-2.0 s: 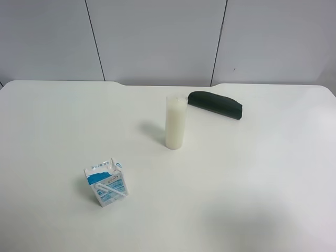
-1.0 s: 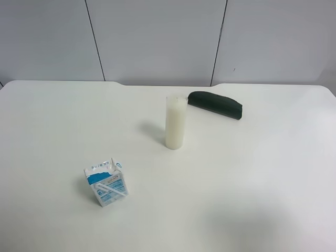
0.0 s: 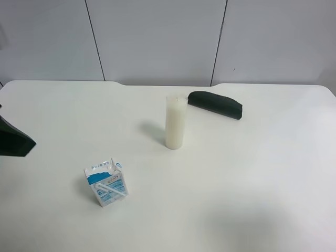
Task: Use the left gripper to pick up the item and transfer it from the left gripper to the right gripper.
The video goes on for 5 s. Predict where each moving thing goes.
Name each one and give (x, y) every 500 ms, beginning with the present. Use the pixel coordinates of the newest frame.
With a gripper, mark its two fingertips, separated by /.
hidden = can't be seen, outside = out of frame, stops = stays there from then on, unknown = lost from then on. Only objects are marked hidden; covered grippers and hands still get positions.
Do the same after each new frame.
blue and white milk carton: (107, 183) (107, 183) (107, 183) (107, 183) (107, 183) (107, 183) (104, 172) (100, 154) (105, 135) (135, 128) (147, 131)
left gripper: (35, 144)/(1, 106) (67, 176)/(48, 127) (89, 178)/(75, 130) (108, 186)/(96, 140) (113, 197)/(102, 154) (114, 197)/(104, 167) (110, 182)/(100, 161) (102, 162)/(92, 139) (105, 144)/(92, 117) (133, 138)/(119, 109) (143, 143)/(128, 106)
right gripper: outside outside outside outside outside outside outside outside outside (327, 165)/(335, 113) (282, 168)/(295, 112)

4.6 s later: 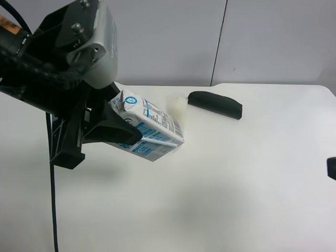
blue and white milk carton: (143, 126) (149, 132) (154, 139) (158, 140) (157, 141) (159, 140) (157, 144) (156, 148) stops
left gripper: (141, 137)/(127, 107) (144, 145)/(129, 106) (148, 154)/(131, 106) (151, 156)/(135, 106) (150, 157)/(134, 107) (152, 155)/(136, 105) (150, 165)/(147, 100) (146, 173)/(154, 94) (83, 132)/(81, 46) outside outside
right gripper: (327, 165)/(335, 113) (265, 169)/(279, 112) (203, 173)/(222, 112) (177, 177)/(194, 116) (155, 181)/(174, 124) (159, 169)/(176, 131) (161, 169)/(178, 132) stops

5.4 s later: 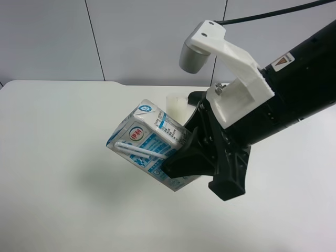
blue and white milk carton: (155, 145) (157, 143) (206, 109) (255, 75) (277, 79) (259, 105) (248, 125) (246, 142) (246, 145) stops
right gripper: (162, 167)/(178, 131) (163, 165)/(180, 129) (206, 127)/(220, 96) (249, 90)/(260, 63) (270, 89)/(272, 67) (253, 113)/(252, 93) (241, 131)/(244, 115) (236, 146)/(245, 132) (239, 138)/(247, 117) (303, 120)/(330, 92) outside

